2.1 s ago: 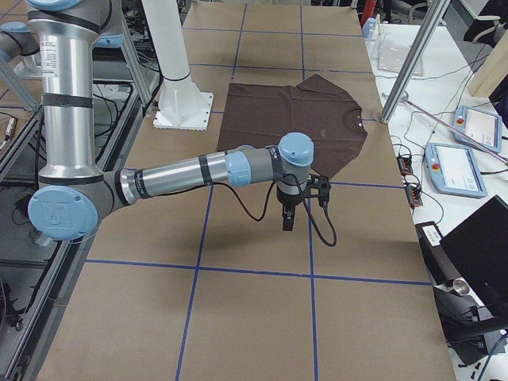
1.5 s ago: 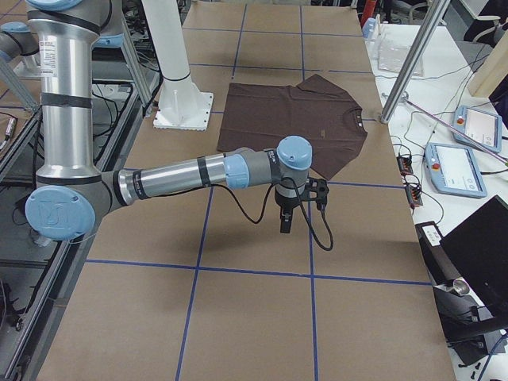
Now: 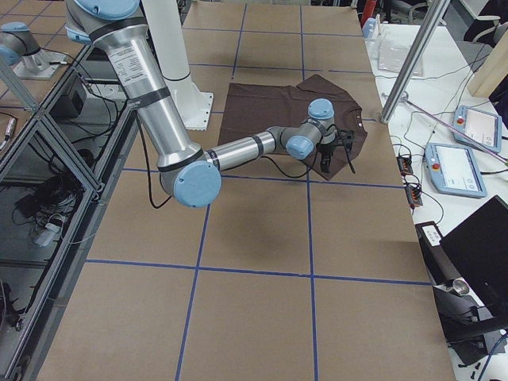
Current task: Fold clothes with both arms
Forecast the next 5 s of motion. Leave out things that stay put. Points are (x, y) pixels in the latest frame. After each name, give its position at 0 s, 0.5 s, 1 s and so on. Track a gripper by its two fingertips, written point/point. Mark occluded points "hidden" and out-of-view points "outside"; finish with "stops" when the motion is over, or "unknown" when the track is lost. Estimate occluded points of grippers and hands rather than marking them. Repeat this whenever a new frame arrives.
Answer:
robot's left gripper: outside outside outside outside outside outside outside outside outside (295, 13)/(294, 17) (303, 45)/(304, 51)
robot's right gripper: (330, 156)/(327, 172) (331, 164)/(329, 177) (327, 170)/(325, 180) (326, 174)/(325, 180) (326, 177)/(326, 177) (328, 167)/(328, 168) (324, 141)/(324, 141) (323, 127)/(323, 127) (327, 115)/(326, 124) (329, 111)/(326, 127) (318, 122)/(315, 139)

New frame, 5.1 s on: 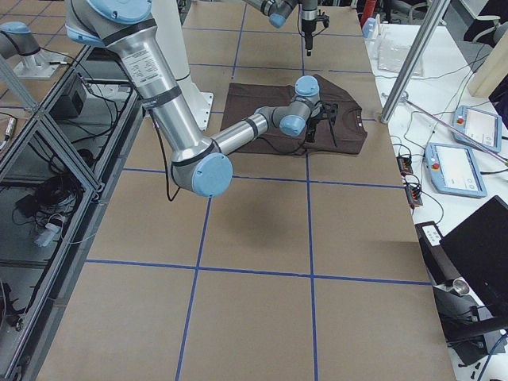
robot's left gripper: (305, 49)/(306, 56) (310, 63)/(313, 70) (313, 70)/(315, 76) (313, 72)/(315, 76) (313, 73)/(315, 77) (313, 73)/(315, 78) (314, 74)/(315, 78) (314, 76)/(315, 78) (315, 77)/(315, 78) (321, 80)/(321, 80) (318, 94)/(318, 94)

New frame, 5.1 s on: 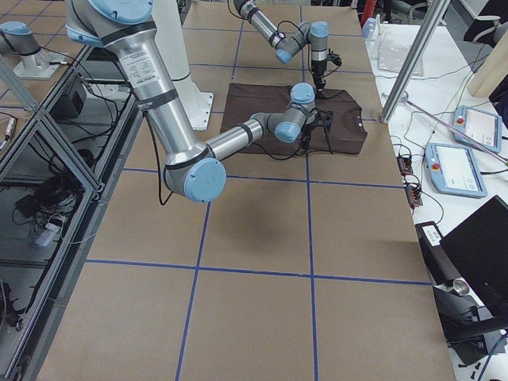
robot's left gripper: (318, 96)/(318, 96) (315, 100)/(317, 102) (286, 99)/(291, 101) (275, 92)/(280, 94) (272, 92)/(276, 93) (272, 92)/(276, 94) (272, 92)/(276, 94) (263, 89)/(267, 91) (237, 82)/(241, 87) (229, 81)/(233, 87) (230, 83)/(232, 86)
robot's right gripper: (310, 131)/(307, 148) (306, 129)/(302, 146) (268, 127)/(262, 144) (237, 130)/(229, 146) (228, 142)/(219, 155) (226, 146)/(220, 153) (223, 147)/(223, 147) (224, 141)/(223, 142) stops

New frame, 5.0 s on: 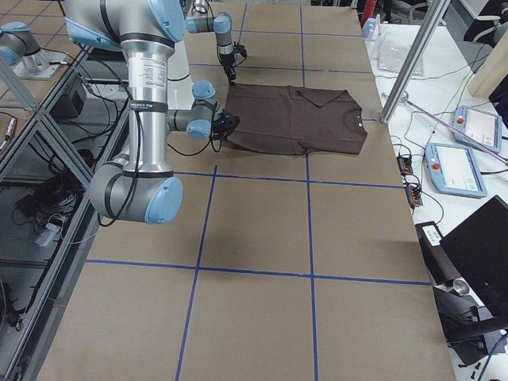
dark brown T-shirt: (291, 120) (291, 119) (289, 118) (286, 116) (295, 116) (304, 117) (306, 117) stops
robot's left gripper: (229, 82)/(232, 86) (230, 83)/(230, 83) (219, 69)/(219, 69) (235, 57)/(235, 57) (277, 59)/(277, 59) (301, 67)/(301, 67) (315, 77)/(315, 77) (322, 74)/(323, 75) (324, 60)/(327, 65) stops
robot's right gripper: (224, 139)/(224, 139) (224, 138)/(224, 138) (214, 126)/(213, 126) (236, 115)/(236, 115) (278, 121)/(277, 121) (310, 127)/(309, 128) (324, 134)/(324, 134) (336, 139)/(333, 143) (340, 130)/(331, 145) (308, 125)/(298, 141) (292, 136)/(283, 151)

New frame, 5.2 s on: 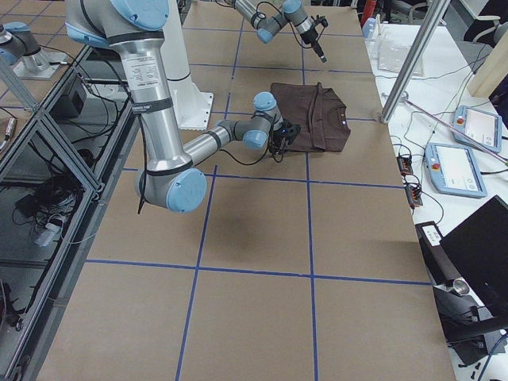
dark brown T-shirt: (308, 118) (308, 118) (307, 118) (306, 117) (276, 126) (262, 130) (258, 130) stops
robot's left gripper: (321, 58)/(324, 63) (321, 57)/(324, 63) (322, 57)/(325, 62) (320, 57)/(323, 61) (299, 60)/(303, 59) (285, 65)/(290, 64) (274, 75)/(279, 76) (263, 80)/(269, 84) (257, 84)/(262, 89) stops
robot's right gripper: (289, 139)/(279, 153) (283, 140)/(273, 152) (275, 148)/(272, 152) (266, 140)/(266, 140) (222, 124)/(221, 124) (197, 121)/(197, 121) (209, 116)/(202, 125) (239, 116)/(226, 131) (253, 124)/(241, 140) (256, 129)/(245, 146) (257, 131)/(246, 147)

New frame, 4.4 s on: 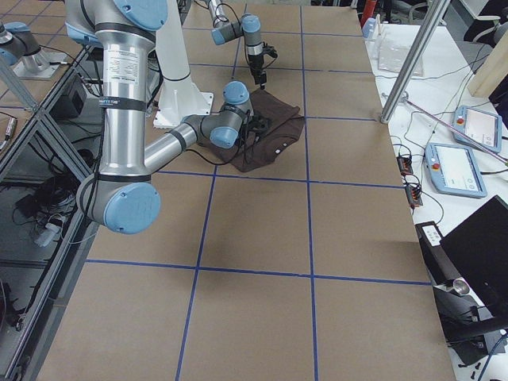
dark brown T-shirt: (254, 131) (254, 131) (254, 131) (254, 131) (262, 127) (274, 122) (283, 118) stops
robot's left gripper: (257, 86)/(262, 90) (257, 88)/(261, 93) (256, 89)/(260, 93) (258, 91)/(258, 92) (265, 84)/(266, 84) (307, 84)/(307, 84) (320, 89)/(323, 90) (299, 73)/(306, 75) (295, 69)/(302, 71) stops
robot's right gripper: (256, 129)/(245, 145) (257, 131)/(246, 147) (257, 132)/(246, 148) (257, 132)/(246, 149) (258, 131)/(246, 147) (258, 126)/(247, 143) (257, 117)/(247, 134) (251, 106)/(243, 120) (245, 108)/(242, 120) (241, 113)/(240, 124) (238, 117)/(237, 127)

